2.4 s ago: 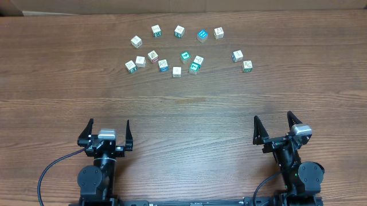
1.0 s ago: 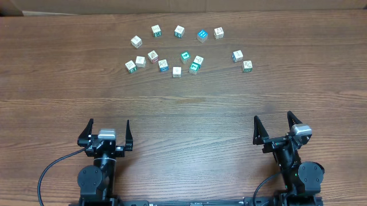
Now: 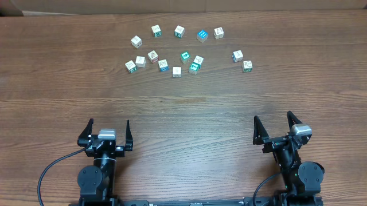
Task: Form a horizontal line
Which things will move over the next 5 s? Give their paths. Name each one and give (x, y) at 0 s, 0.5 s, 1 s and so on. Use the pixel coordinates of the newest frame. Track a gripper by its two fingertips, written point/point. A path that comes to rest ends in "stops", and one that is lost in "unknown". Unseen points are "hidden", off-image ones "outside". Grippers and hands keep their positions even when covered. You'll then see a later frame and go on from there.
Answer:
robot's left gripper: (94, 120)/(126, 121) (94, 120)/(126, 121) (94, 120)/(126, 121) (94, 120)/(126, 121) (94, 120)/(126, 121) (94, 120)/(126, 121) (94, 120)/(126, 121) (94, 120)/(126, 122) (73, 117)/(112, 117) (52, 75)/(101, 80) (65, 18)/(109, 21)

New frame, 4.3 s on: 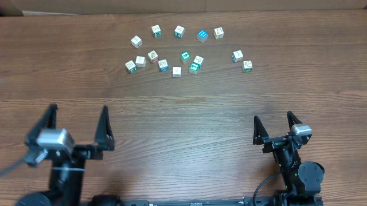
robot's left gripper: (57, 100)/(103, 102) (55, 34)/(103, 38) (78, 20)/(117, 21) (75, 22)/(115, 22) (75, 22)/(114, 21) (75, 22)/(114, 22) (75, 25)/(115, 24) (76, 25)/(115, 24) (75, 25)/(115, 24) (84, 40)/(121, 38) (98, 54)/(124, 52)

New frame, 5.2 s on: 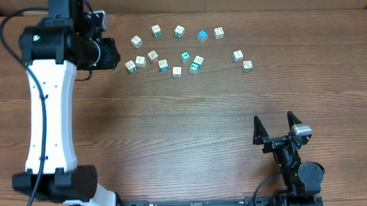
robot's left gripper: (112, 60)/(118, 59) (121, 69)/(121, 69) (121, 49)/(121, 49) (129, 46)/(132, 45) (131, 56)/(140, 55) (131, 55)/(142, 55) (134, 58)/(146, 59) (136, 60)/(146, 61) (139, 59)/(143, 59) (135, 50)/(139, 50) (123, 53)/(129, 52)

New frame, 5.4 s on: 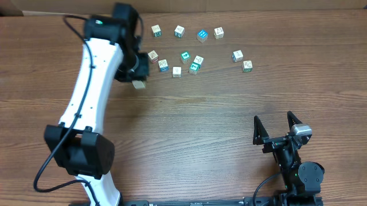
white wooden letter block: (139, 83) (156, 94) (174, 105) (192, 117) hidden hidden hidden hidden hidden hidden hidden
robot's left gripper: (139, 81)/(144, 81) (166, 109)/(171, 109) (184, 116)/(189, 116) (189, 115)/(194, 114) (204, 118)/(208, 118) (209, 120)/(214, 119) (211, 120)/(216, 119) (211, 120)/(216, 120) (212, 120)/(217, 119) stops

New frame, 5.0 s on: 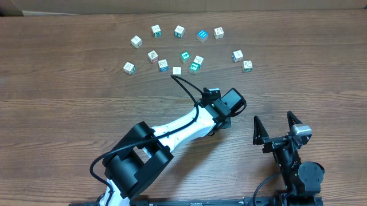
robot's left gripper: (210, 120)/(219, 119) (209, 120)/(220, 119) (211, 120)/(218, 119) (206, 121)/(223, 119) (204, 118)/(225, 116) (195, 104)/(217, 99) (188, 99)/(192, 98) (189, 99)/(189, 99) stops

